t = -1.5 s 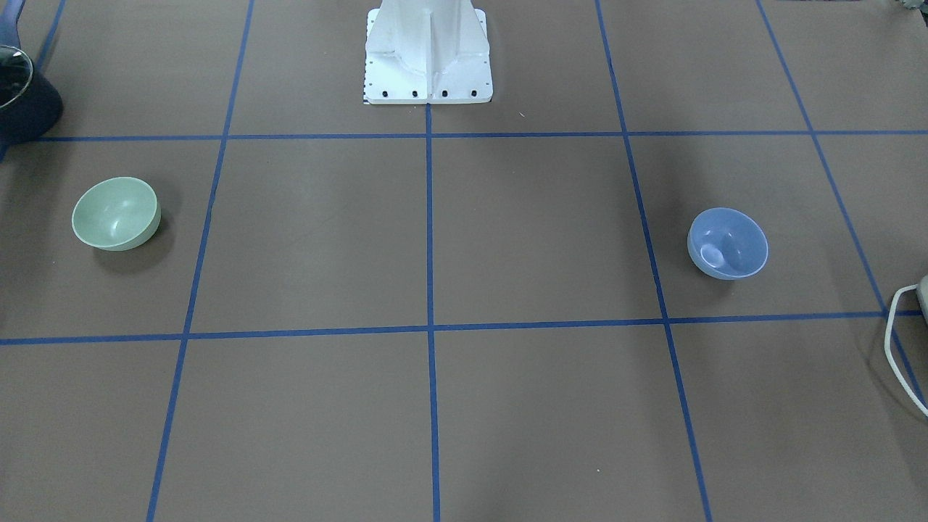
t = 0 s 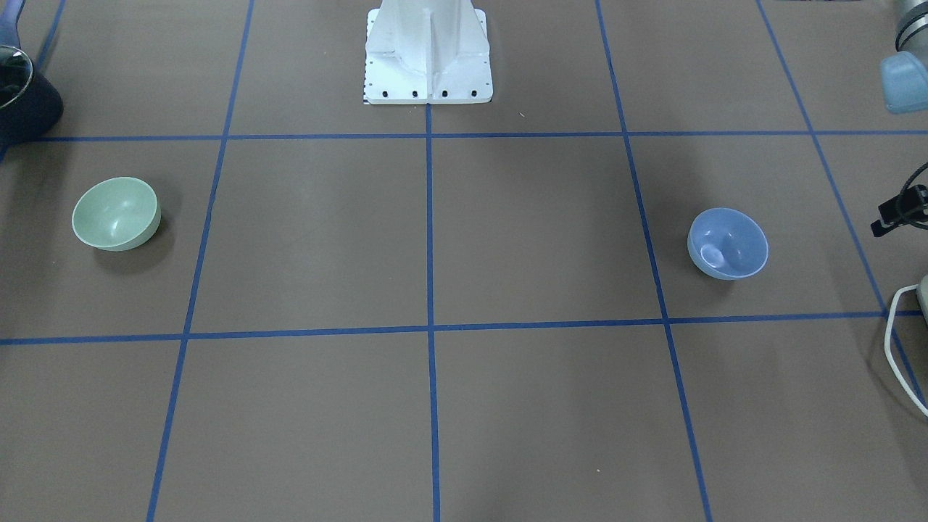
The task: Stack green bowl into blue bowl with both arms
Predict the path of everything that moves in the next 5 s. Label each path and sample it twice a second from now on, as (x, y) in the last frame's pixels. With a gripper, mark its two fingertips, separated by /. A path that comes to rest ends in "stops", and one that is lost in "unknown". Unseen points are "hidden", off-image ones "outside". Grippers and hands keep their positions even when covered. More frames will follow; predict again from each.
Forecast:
blue bowl: (728, 244) (728, 244) (728, 244) (728, 244) (728, 244) (728, 244) (727, 242) (725, 240) (685, 241) (637, 243) (587, 245)
robot's left gripper: outside/(876, 231) (859, 246)/(807, 241) (823, 247)/(775, 243) (802, 245)/(757, 242) (792, 243)/(755, 241) (781, 240)/(750, 238) (770, 240)/(749, 238) (759, 239)/(757, 239) (751, 236)/(748, 235) (715, 229)/(713, 229) (618, 237)/(615, 238)

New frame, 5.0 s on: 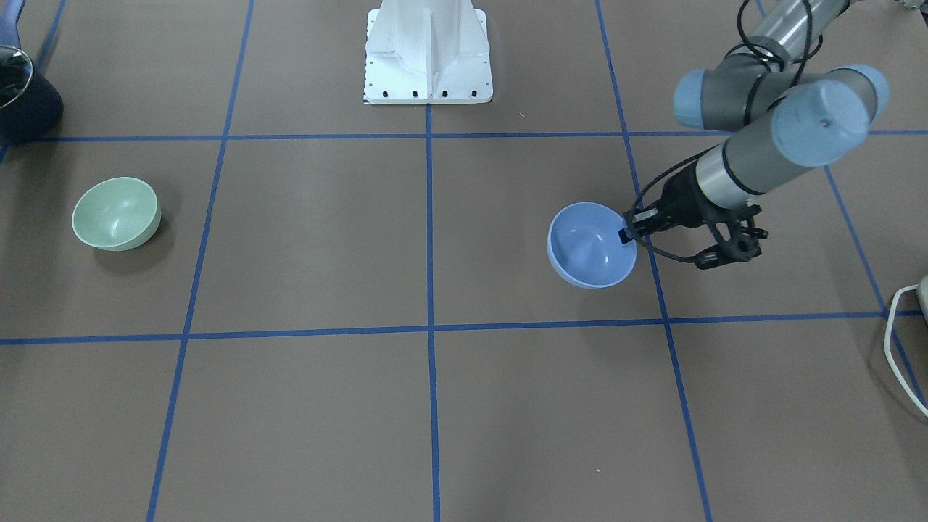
blue bowl: (592, 245) (530, 248) (469, 251) (422, 255) stops
robot's left gripper: (626, 237)/(623, 238) (538, 240)/(535, 241) (477, 244)/(474, 244) (462, 245)/(459, 246) (469, 245)/(453, 248) (490, 251)/(453, 257) (560, 291)/(521, 297) (636, 314)/(598, 318) (651, 317)/(613, 321) stops
robot's right gripper: outside outside outside (4, 240)/outside (23, 236)/outside (48, 231)/outside (81, 217)/(36, 243) (83, 220)/(43, 244) (90, 224)/(62, 241) (101, 223)/(73, 240) (108, 223)/(84, 239)

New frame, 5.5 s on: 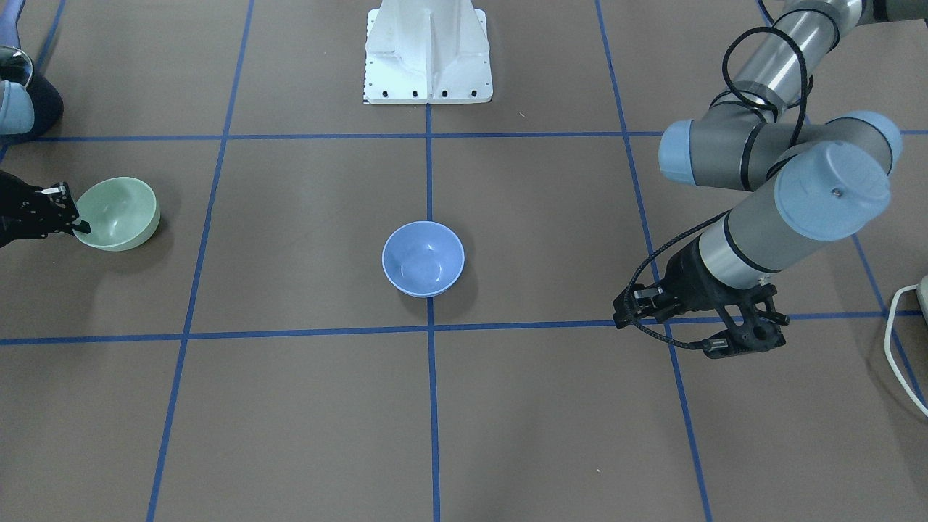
green bowl: (116, 213) (125, 218) (154, 224) (222, 236) (291, 248) (338, 244) (382, 237) (422, 231) (423, 238) (423, 244) (424, 248)
robot's left gripper: (654, 317)/(617, 321) (655, 317)/(618, 321) (657, 318)/(621, 322) (669, 321)/(634, 326) (727, 328)/(687, 330) (796, 328)/(743, 325) (836, 324)/(780, 318) stops
robot's right gripper: (106, 230)/(97, 236) (109, 237)/(106, 239) (125, 249)/(123, 251) (160, 264)/(158, 266) (252, 267)/(249, 268) (343, 248)/(340, 248) (382, 237)/(380, 238) (390, 245)/(387, 245) (392, 252)/(389, 252) (390, 256)/(387, 257) (391, 259)/(388, 260)

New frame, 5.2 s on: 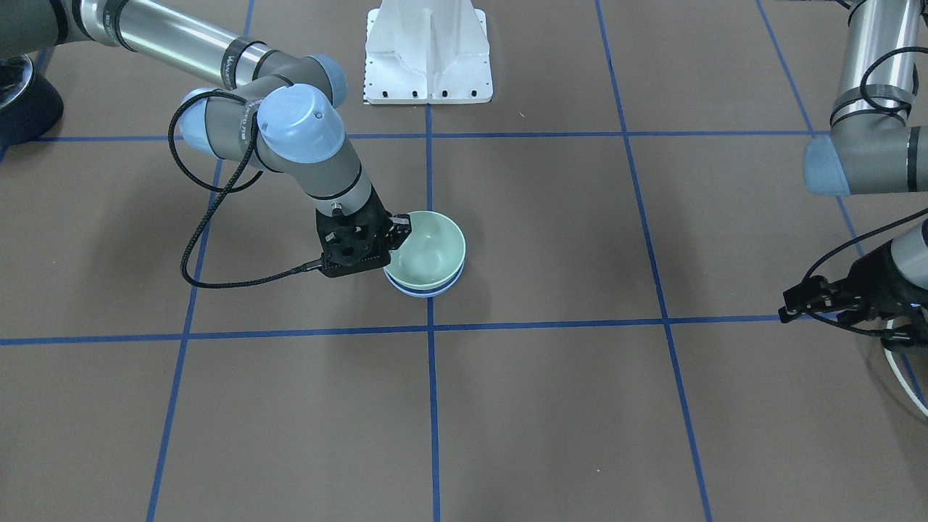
robot's left gripper: (838, 322)/(783, 316) (837, 322)/(782, 316) (838, 323)/(783, 317) (838, 323)/(783, 317) (838, 322)/(783, 316) (837, 322)/(782, 317) (838, 323)/(782, 317) (838, 323)/(783, 317) (838, 323)/(783, 317) (861, 327)/(803, 319) outside/(877, 300)
robot's right gripper: (392, 261)/(389, 262) (392, 264)/(390, 264) (393, 264)/(390, 264) (394, 262)/(391, 263) (394, 262)/(391, 263) (395, 262)/(389, 263) (404, 259)/(378, 265) (409, 257)/(373, 267) (417, 258)/(366, 275) (379, 275)/(329, 295) (265, 296)/(214, 311)

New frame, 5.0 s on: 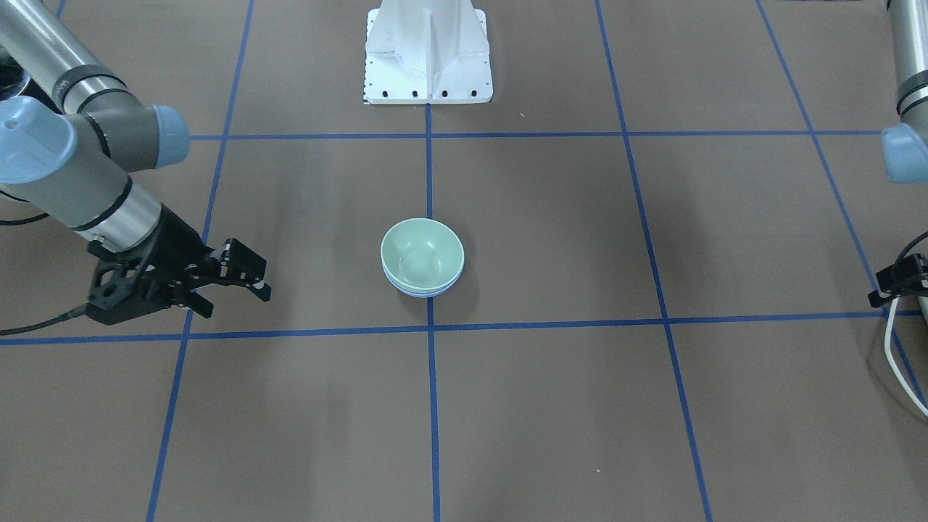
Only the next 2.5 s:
robot's left gripper: outside/(872, 303) outside/(915, 267) outside outside stops
robot's right gripper: (274, 297)/(223, 312) (166, 262)/(109, 273) (40, 221)/outside outside outside outside

